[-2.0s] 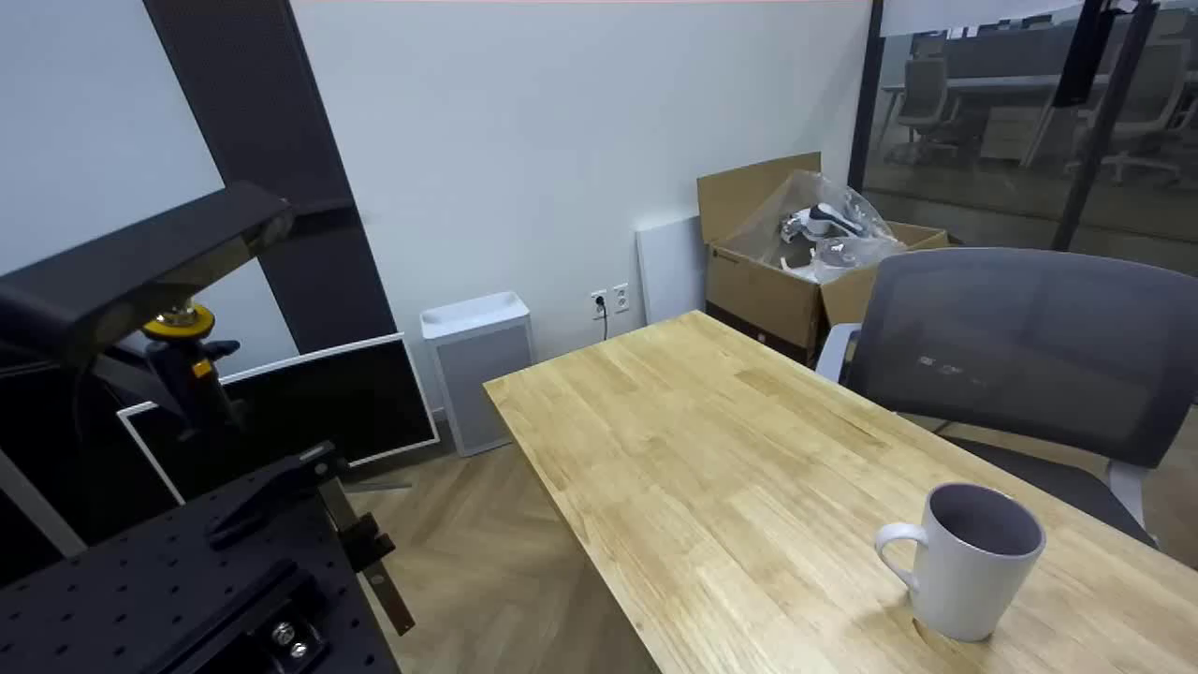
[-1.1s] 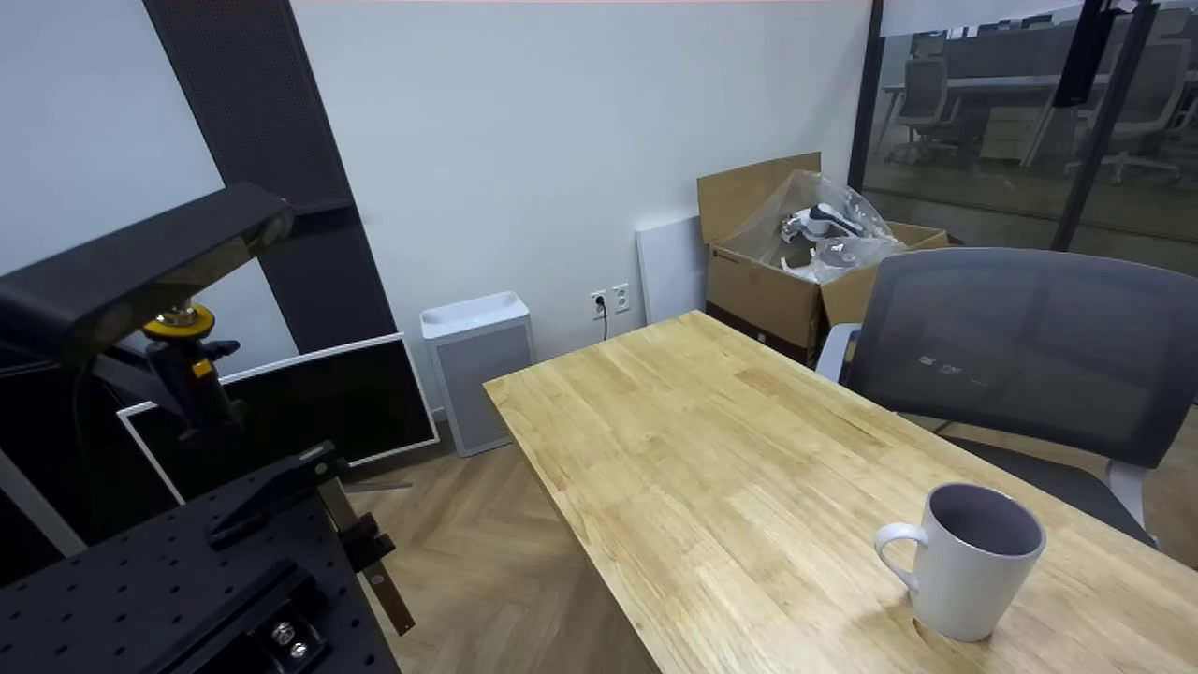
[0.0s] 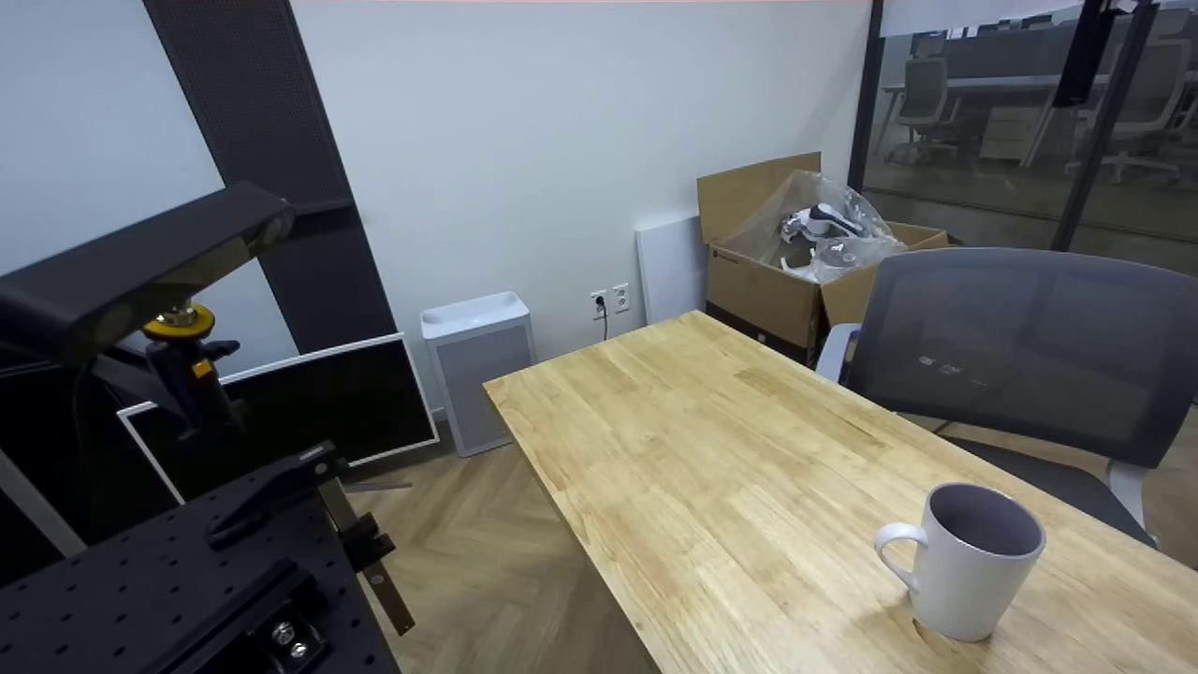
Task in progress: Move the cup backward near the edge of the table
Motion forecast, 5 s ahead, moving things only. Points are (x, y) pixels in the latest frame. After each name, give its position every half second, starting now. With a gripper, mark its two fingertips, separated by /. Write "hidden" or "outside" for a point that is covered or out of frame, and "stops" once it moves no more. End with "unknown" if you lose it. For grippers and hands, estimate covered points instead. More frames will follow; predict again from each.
black two-finger gripper: outside outside outside outside (943, 127)/(1187, 144) (919, 164)/(1150, 184) (893, 134)/(1105, 154) (889, 132)/(1097, 154) (899, 165)/(1100, 192) (906, 223)/(1090, 260) (912, 288)/(1075, 337)

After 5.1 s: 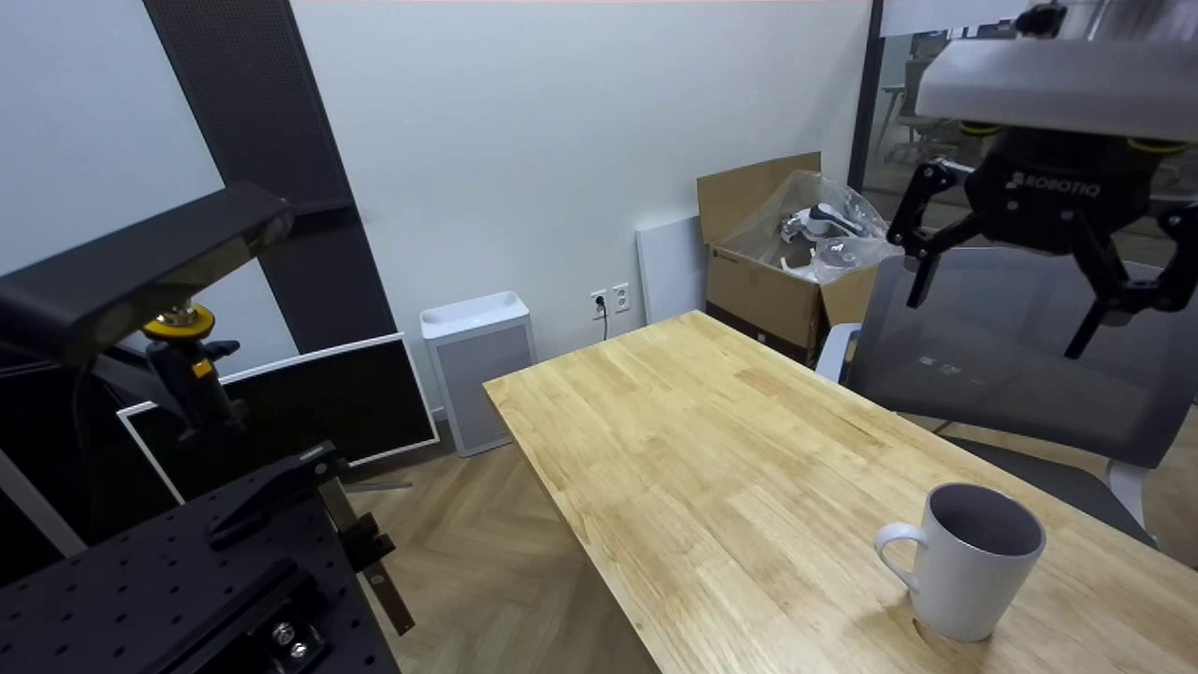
black two-finger gripper: (913, 305)/(1071, 358) (984, 367)/(1160, 429) (1018, 426)/(1194, 497) (1013, 446)/(1189, 518) (1003, 459)/(1179, 532) (1001, 461)/(1177, 534) (1000, 466)/(1175, 539) (972, 494)/(1130, 566) (972, 513)/(1128, 586) (974, 531)/(1130, 607) (974, 548)/(1120, 622)

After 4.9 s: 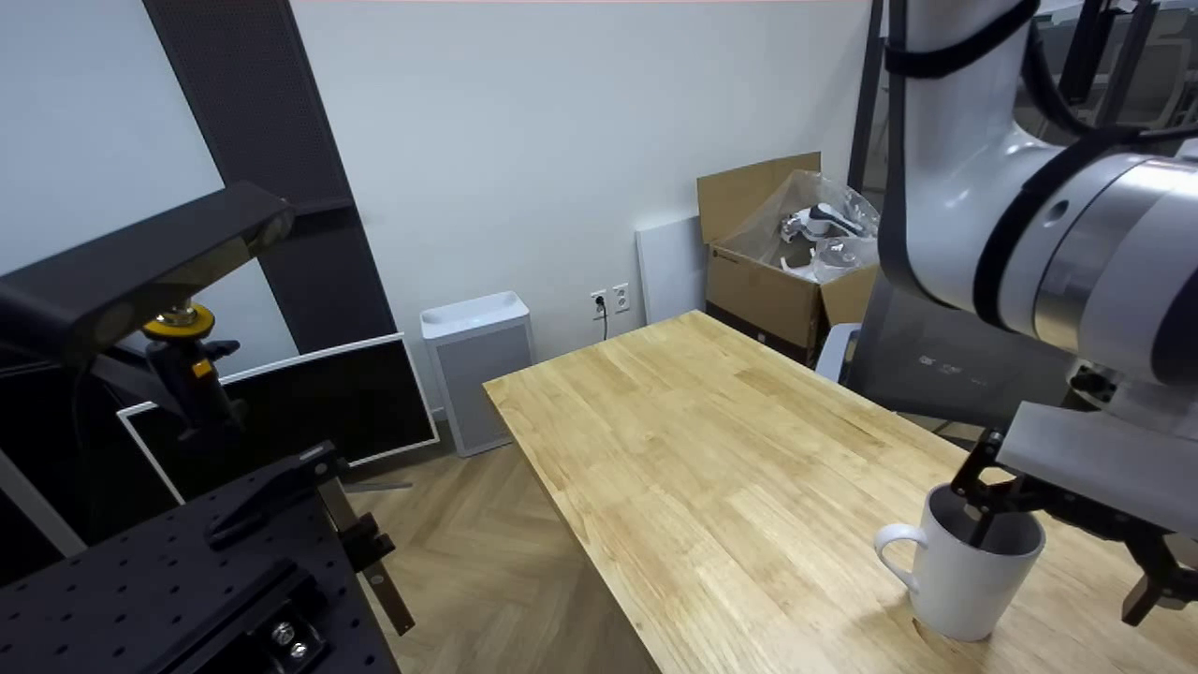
white mug: (970, 560) (970, 560) (970, 560) (971, 558) (995, 539) (1020, 500) (993, 510) (964, 521) (915, 562) (868, 600) (860, 609)
black two-finger gripper: (975, 545)/(1131, 622) (971, 558)/(1091, 623) (966, 571)/(1052, 625) (998, 591)/(1023, 615) (1033, 574)/(1046, 583) (1061, 534)/(1074, 543) (1033, 545)/(1046, 555) (1004, 559)/(1017, 569) (954, 607)/(967, 618) (907, 652)/(920, 665) (898, 660)/(912, 669)

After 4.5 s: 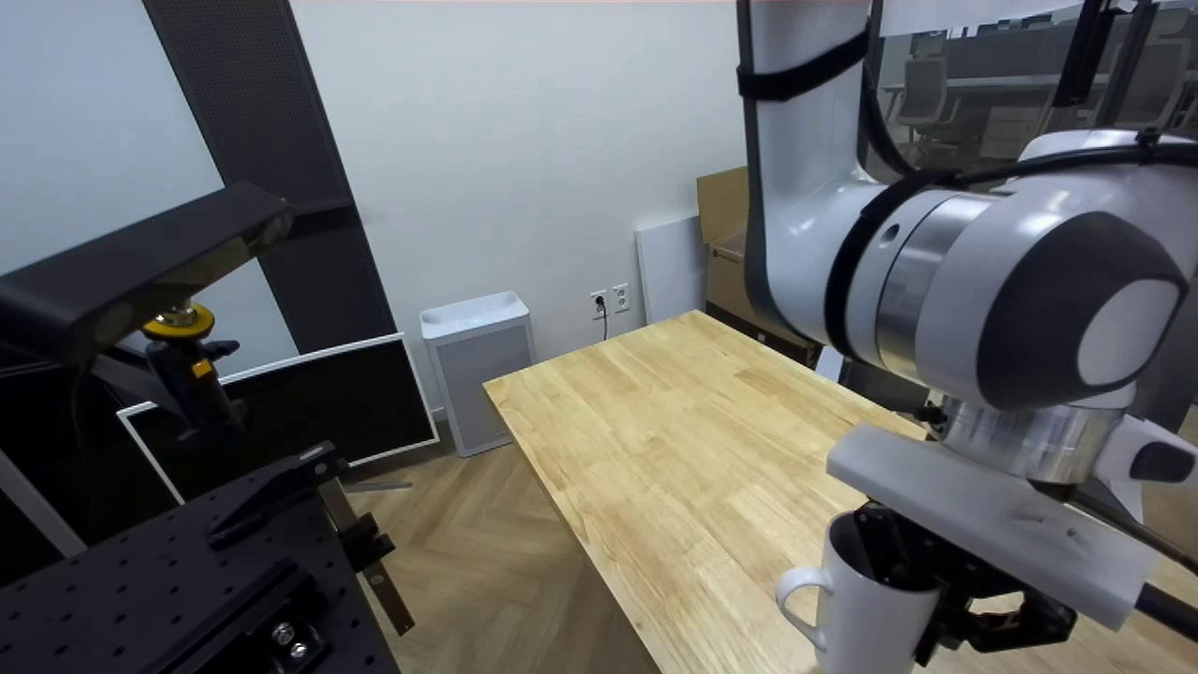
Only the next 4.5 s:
white mug: (869, 599) (861, 609) (853, 618) (852, 627) (852, 635) (860, 631) (863, 629) (866, 619) (862, 624) (857, 630)
black two-finger gripper: (908, 652)/(921, 665) (899, 659)/(912, 669) (890, 667)/(903, 672) (887, 672)/(901, 672) (887, 672)/(900, 672) (863, 655)/(947, 672) (870, 599)/(1007, 672) (891, 562)/(1035, 641) (905, 543)/(1053, 618) (918, 524)/(1069, 596)

